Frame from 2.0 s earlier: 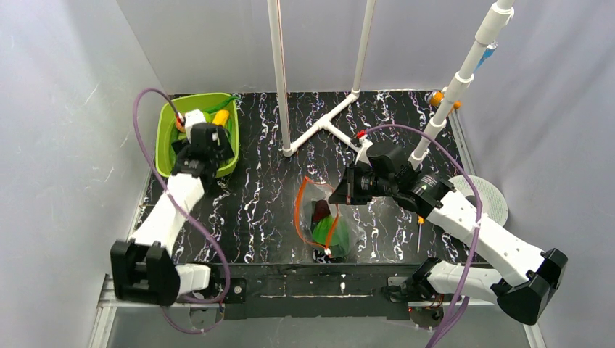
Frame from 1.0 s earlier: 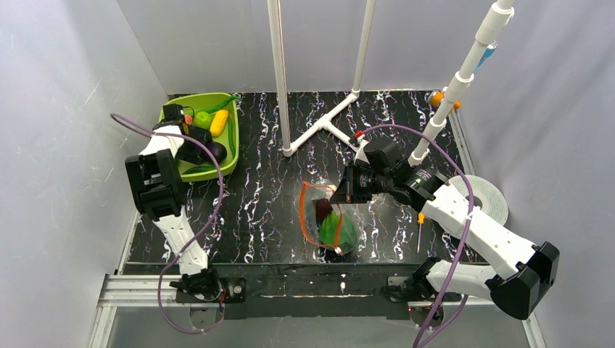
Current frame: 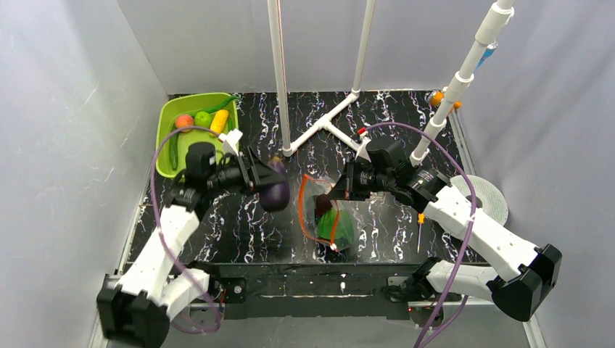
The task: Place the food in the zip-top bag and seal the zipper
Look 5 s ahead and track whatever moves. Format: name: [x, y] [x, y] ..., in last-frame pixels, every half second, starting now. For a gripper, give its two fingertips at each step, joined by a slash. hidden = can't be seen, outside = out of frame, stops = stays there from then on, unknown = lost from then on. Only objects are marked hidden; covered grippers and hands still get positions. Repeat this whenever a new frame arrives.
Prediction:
clear zip-top bag with orange zipper: [328, 215] [328, 214] [326, 216] [325, 221] [322, 215] [325, 216] [325, 215] [327, 212] [333, 209] [343, 212] [343, 213]
purple eggplant: [274, 186] [304, 218] [311, 212] [313, 212] [313, 211] [314, 212] [318, 211] [329, 201] [332, 200] [343, 202] [343, 202]
green leafy bok choy: [333, 225] [332, 228] [331, 232] [331, 234] [329, 232] [331, 235] [332, 234] [332, 229] [333, 229] [352, 234] [351, 234]
robot's left gripper: [275, 184]/[283, 176] [304, 218]/[315, 212] [312, 211]/[323, 199] [309, 207]/[327, 192] [284, 199]/[306, 192] [289, 215]/[295, 213] [309, 201]/[309, 201] [308, 212]/[309, 212] [305, 198]/[314, 195] [244, 182]/[269, 180] [199, 157]/[227, 149]
robot's right gripper: [328, 195]/[328, 195] [325, 194]/[325, 194] [322, 195]/[322, 195] [323, 195]/[323, 195] [326, 193]/[326, 193] [327, 194]/[327, 194] [334, 193]/[334, 193] [346, 198]/[346, 198] [351, 189]/[351, 189] [353, 192]/[353, 192] [352, 195]/[352, 195]

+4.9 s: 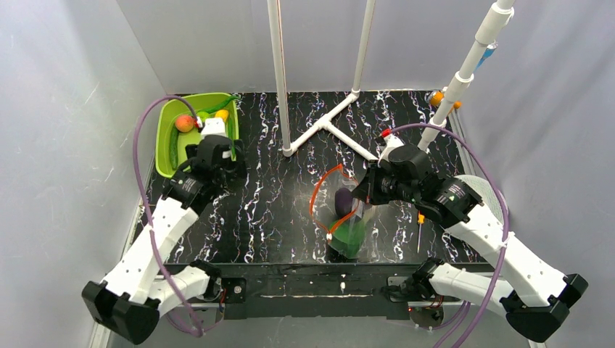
clear zip-top bag with orange zipper: [342, 212] [346, 217] [347, 217] [349, 217] [347, 218] [344, 216] [342, 217] [341, 221] [338, 227] stops
purple eggplant: [343, 202] [344, 205] [344, 205] [341, 208] [337, 209] [333, 209] [331, 211] [327, 213] [324, 221] stops
yellow corn cob: [219, 122] [219, 122] [219, 122] [219, 122] hidden [234, 137] [276, 182] [308, 214] [328, 225] [346, 227] [349, 227]
robot's left gripper: [208, 167]/[237, 163] [197, 145]/[222, 135] [204, 136]/[226, 130] [212, 128]/[223, 126] [212, 133]/[222, 130] [227, 145]/[237, 141] [283, 206]/[290, 205] [307, 229]/[316, 229] [325, 226]/[339, 225] [319, 223]/[333, 224] [265, 204]/[289, 209]
robot's right gripper: [353, 192]/[353, 192] [352, 195]/[352, 195] [352, 195]/[352, 195] [348, 194]/[348, 194] [349, 192]/[349, 192] [346, 192]/[346, 192] [343, 194]/[343, 194] [339, 198]/[339, 198] [338, 203]/[338, 203] stops

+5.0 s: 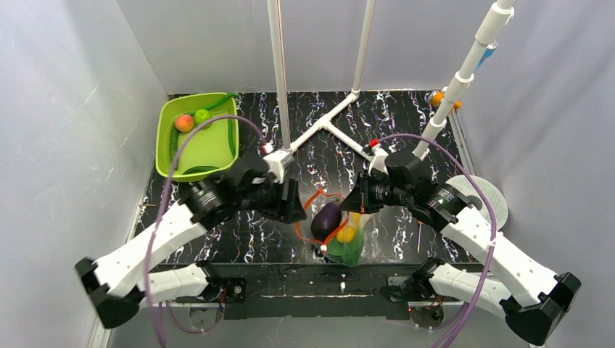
round green fruit: [203, 118] [203, 118] [203, 118] hidden hidden hidden [208, 126] [216, 126] [237, 135] [304, 212] [322, 216]
robot's left gripper: [290, 211]/[306, 216] [227, 191]/[259, 190] [193, 160]/[223, 148] [191, 140]/[213, 126] [194, 135]/[206, 116] [197, 125]/[201, 111] [201, 130]/[204, 117] [211, 120]/[214, 106] [251, 152]/[255, 141] [309, 212]/[317, 212] [320, 211]/[333, 211]

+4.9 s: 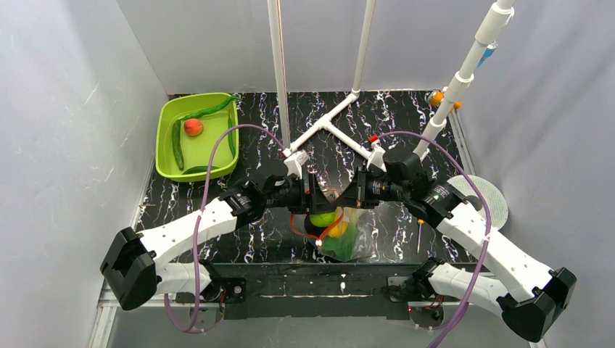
clear zip-top bag with orange zipper: [332, 226] [332, 226] [331, 226] [331, 227] [330, 223] [323, 208] [321, 208] [322, 210] [324, 211] [310, 213] [306, 223]
purple eggplant: [318, 221] [317, 221] [318, 221] [319, 222] [318, 219] [311, 208] [312, 208] [311, 209] [309, 210] [300, 212] [299, 223]
yellow corn cob: [339, 224] [338, 225] [339, 227] [340, 228] [339, 224] [335, 211] [333, 211] [334, 209] [336, 207] [324, 221] [319, 226]
round green fruit: [322, 216] [323, 215] [323, 217] [324, 218] [325, 216] [327, 198] [326, 195] [321, 194] [317, 194] [311, 199] [309, 210]
green leafy bok choy: [341, 240] [339, 241] [340, 242] [342, 243] [339, 240] [329, 229] [329, 232] [333, 230] [340, 226] [316, 240] [311, 246]
robot's left gripper: [321, 209]/[333, 209] [314, 201]/[334, 204] [282, 204]/[294, 206] [290, 224]/[298, 224] [305, 219]/[306, 219] [299, 220]/[299, 220] [307, 208]/[307, 208] [308, 213]/[309, 213] [308, 215]/[308, 214] [296, 199]/[296, 199] [293, 208]/[293, 208]
robot's right gripper: [335, 202]/[335, 202] [335, 202]/[335, 202] [335, 202]/[335, 202] [336, 203]/[336, 203] [338, 200]/[338, 200] [336, 189]/[336, 189] [339, 176]/[339, 176] [316, 197]/[316, 197] [311, 205]/[311, 205] [312, 197]/[312, 197] [317, 202]/[317, 202]

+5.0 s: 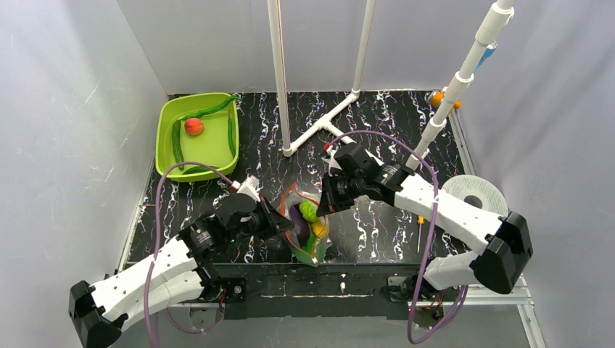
clear zip-top bag with orange zipper: [306, 224] [303, 214] [309, 213] [315, 212] [313, 212] [311, 213] [309, 213] [309, 211] [310, 210] [314, 222] [315, 231]
purple eggplant: [299, 224] [298, 212] [301, 211] [304, 211] [303, 213] [303, 213] [304, 213] hidden hidden [304, 228] [304, 237]
yellow corn cob: [319, 227] [318, 220] [324, 216] [331, 212] [328, 214] [325, 217] [324, 219] hidden [328, 209] [323, 213] [321, 219]
round green fruit: [308, 211] [312, 200] hidden hidden hidden hidden [313, 198] [313, 196] [312, 194] [313, 204] [309, 214]
green leafy bok choy: [310, 246] [307, 242] [315, 238] [323, 234] [320, 234] [316, 236] [313, 237] hidden hidden [330, 241] [330, 246]
robot's left gripper: [292, 222]/[293, 221] [295, 199]/[295, 199] [301, 204]/[301, 203] [306, 202]/[306, 202] [305, 205]/[305, 205] [304, 206]/[304, 206] [301, 205]/[301, 205] [302, 206]/[302, 205] [301, 204]/[301, 204] [286, 193]/[297, 191] [317, 204]/[317, 233]
robot's right gripper: [317, 213]/[317, 213] [317, 190]/[317, 190] [309, 194]/[309, 194] [305, 199]/[305, 199] [305, 204]/[305, 204] [298, 206]/[303, 205] [312, 224]/[331, 210] [315, 250]/[335, 228] [314, 227]/[316, 225] [325, 216]/[325, 216] [321, 227]/[321, 227]

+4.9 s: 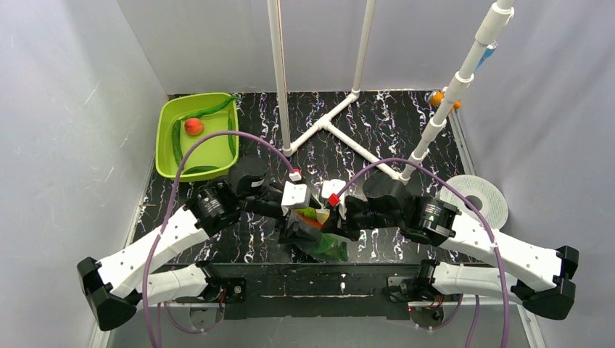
round green fruit: [309, 213] [308, 214] [306, 213] [301, 210] hidden hidden [287, 222] [287, 222] [287, 223] [286, 221] [294, 225]
green leafy bok choy: [330, 246] [330, 245] [329, 243] [329, 233] [331, 233] [331, 233] [331, 234] [331, 234] [331, 234] [333, 231] [340, 225]
robot's left gripper: [321, 209]/[317, 239] [320, 224]/[320, 225] [309, 225]/[309, 225] [310, 219]/[310, 220] [310, 218]/[310, 219] [313, 204]/[320, 221] [334, 201]/[337, 209] [336, 203]/[338, 211] [336, 206]/[337, 208] [327, 209]/[327, 211] [303, 220]/[304, 222]
robot's right gripper: [320, 229]/[320, 229] [321, 229]/[321, 229] [325, 227]/[335, 205] [328, 223]/[333, 207] [327, 214]/[328, 208] [326, 211]/[326, 211] [328, 213]/[328, 213] [328, 212]/[328, 212] [329, 213]/[329, 213] [334, 205]/[334, 205] [350, 192]/[350, 192]

